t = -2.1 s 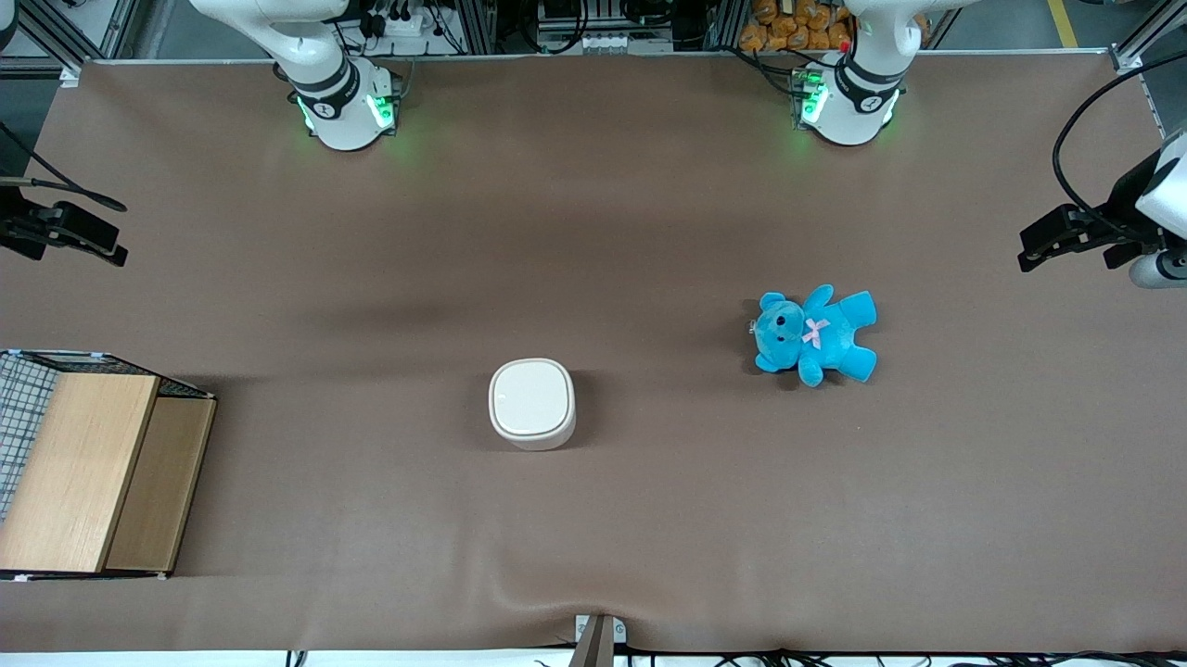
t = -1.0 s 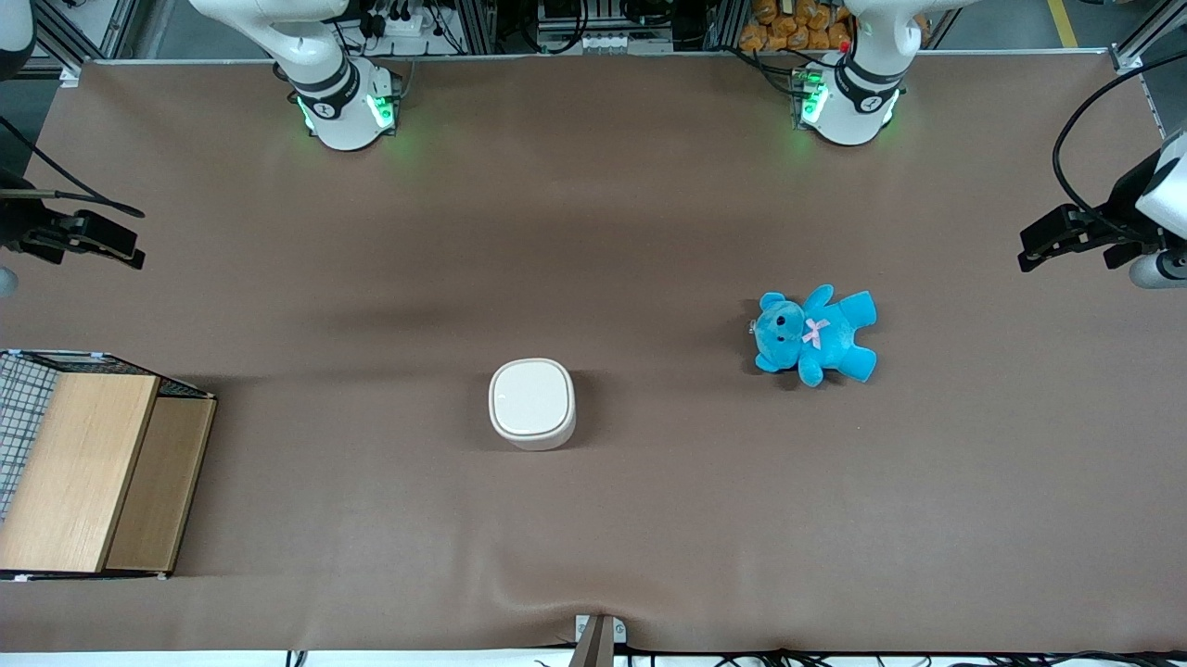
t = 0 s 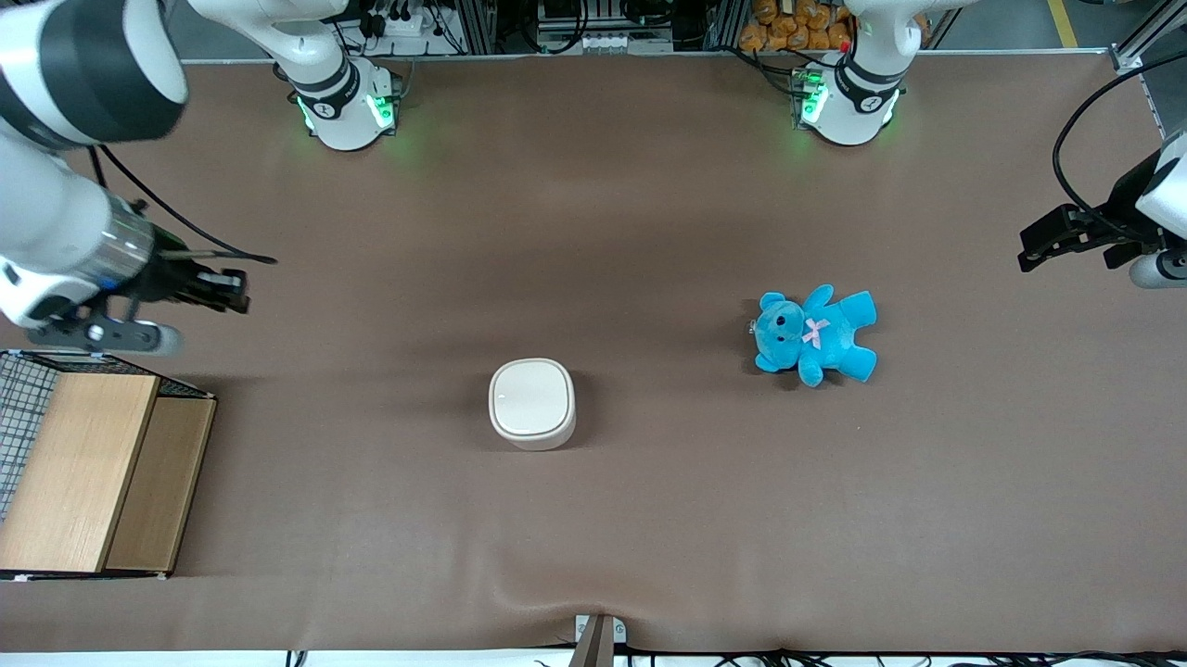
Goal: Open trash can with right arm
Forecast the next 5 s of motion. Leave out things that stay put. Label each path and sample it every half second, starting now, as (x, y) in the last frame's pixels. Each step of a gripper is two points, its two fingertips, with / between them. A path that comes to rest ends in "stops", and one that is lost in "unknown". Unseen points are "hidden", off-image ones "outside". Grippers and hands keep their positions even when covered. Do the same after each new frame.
gripper: (225, 305)/(246, 306) (322, 335)/(323, 335) (396, 346)/(397, 347) (467, 361)/(468, 361) (491, 388)/(492, 388) (504, 401)/(505, 401) (500, 406)/(501, 406) (500, 406)/(501, 406) (500, 407)/(501, 407) (514, 397)/(514, 398) (541, 378)/(541, 378)

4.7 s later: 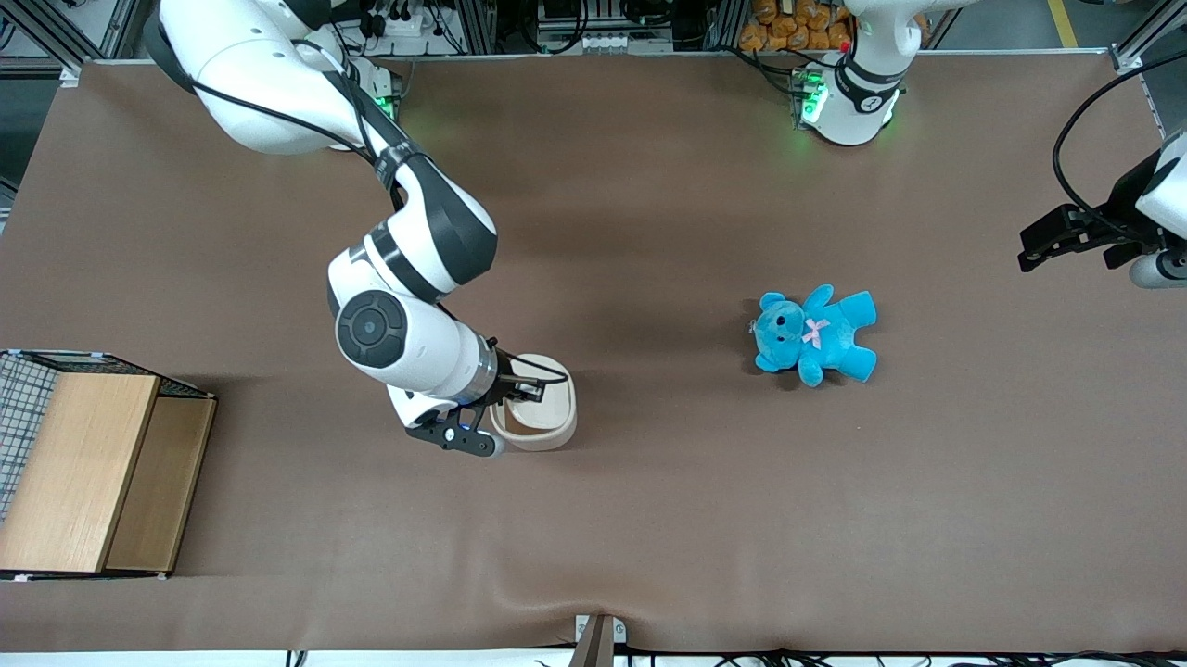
gripper: (526, 393)/(526, 393) (539, 365)/(539, 365) (439, 357)/(476, 375) (331, 348)/(388, 361) (173, 328)/(241, 334) (105, 263)/(179, 271) (57, 232)/(129, 240) (36, 235)/(110, 244) stops

